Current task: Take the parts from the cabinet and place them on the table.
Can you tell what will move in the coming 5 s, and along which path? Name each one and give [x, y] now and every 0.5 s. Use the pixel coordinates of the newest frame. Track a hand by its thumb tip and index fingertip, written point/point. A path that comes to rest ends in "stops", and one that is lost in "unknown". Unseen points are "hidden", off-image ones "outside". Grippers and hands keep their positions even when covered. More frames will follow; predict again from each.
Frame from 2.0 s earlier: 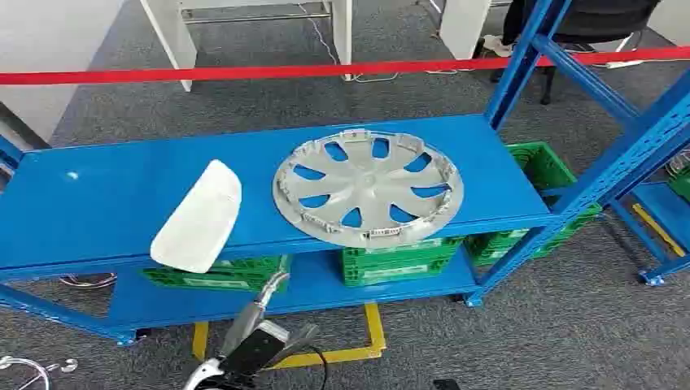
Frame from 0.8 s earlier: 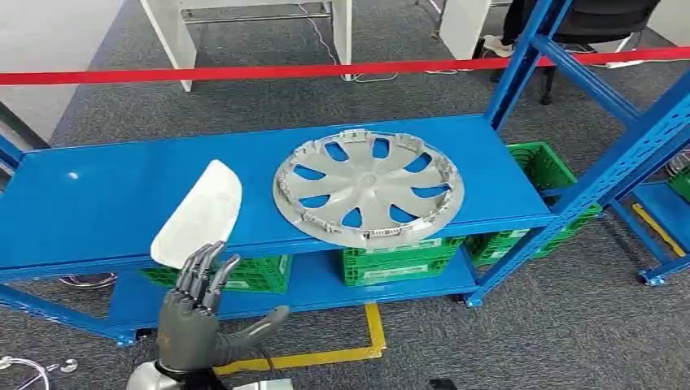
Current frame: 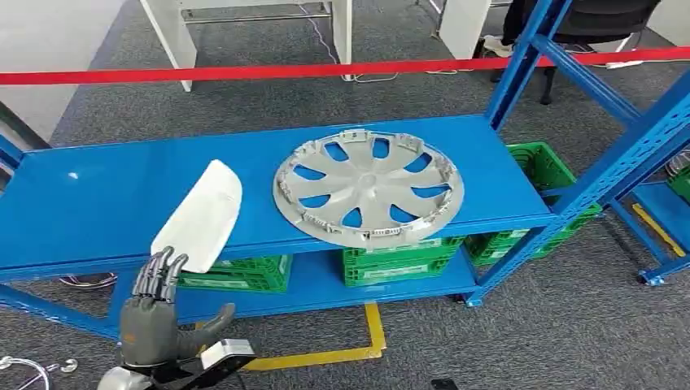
white curved plastic part: [201, 221] [201, 221] [201, 221] [200, 221] [199, 221] [197, 215] [188, 194] [176, 195] [175, 204] [175, 215] [175, 227]
left robot hand: [232, 307]/[185, 256] [224, 301]/[180, 252] [223, 285]/[183, 235] [221, 279]/[191, 238] [208, 267]/[201, 252] [198, 256]/[189, 244] [186, 255]/[175, 243] [176, 260]/[163, 248] [176, 266]/[163, 253] [174, 274]/[161, 261] [172, 282]/[159, 270]

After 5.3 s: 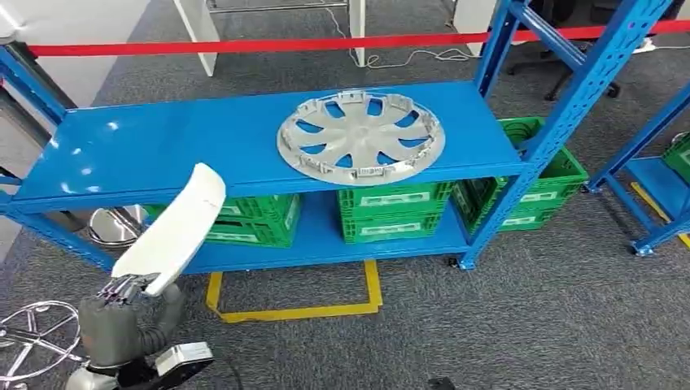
white curved plastic part: [175, 234] [178, 229] [193, 231] [202, 231] [201, 229] [199, 229] [204, 231] stops
left robot hand: [170, 287]/[157, 275] [172, 283]/[159, 271] [186, 286]/[174, 274] [194, 285]/[183, 272] [192, 282]/[180, 269] [189, 282]/[177, 269] [192, 282]/[181, 269] [196, 281]/[185, 269] [195, 284]/[184, 271] stops

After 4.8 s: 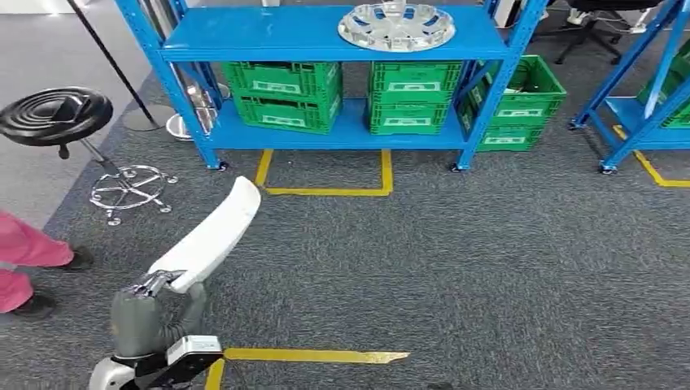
white curved plastic part: [210, 238] [203, 225] [197, 212] [179, 207] [156, 207] [152, 216] [154, 217] [158, 218] [168, 220] [174, 220] [178, 211]
left robot hand: [195, 284]/[184, 271] [186, 279]/[171, 265] [177, 273]/[157, 259] [159, 273]/[136, 260] [137, 277]/[111, 265] [133, 284]/[108, 272] [136, 282]/[111, 271] [140, 281]/[115, 270] [150, 281]/[126, 269] [154, 282]/[133, 270] [154, 274]/[129, 262]

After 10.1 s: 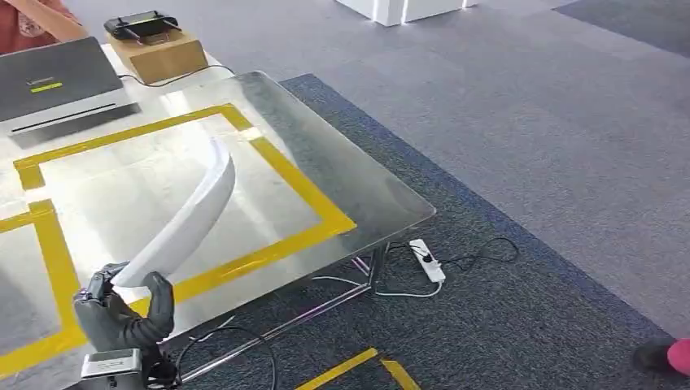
white curved plastic part: [183, 221] [184, 221] [187, 222] [185, 222] [184, 222] [183, 222] [182, 223] [177, 227] [165, 232] [167, 231] [172, 231]
left robot hand: [152, 276]/[129, 264] [151, 276]/[129, 264] [152, 276]/[129, 263] [151, 276]/[128, 263] [150, 277]/[127, 264] [149, 277]/[126, 264] [148, 278]/[126, 265] [143, 282]/[122, 269] [133, 285]/[110, 273] [136, 285]/[113, 273] [140, 284]/[118, 273]

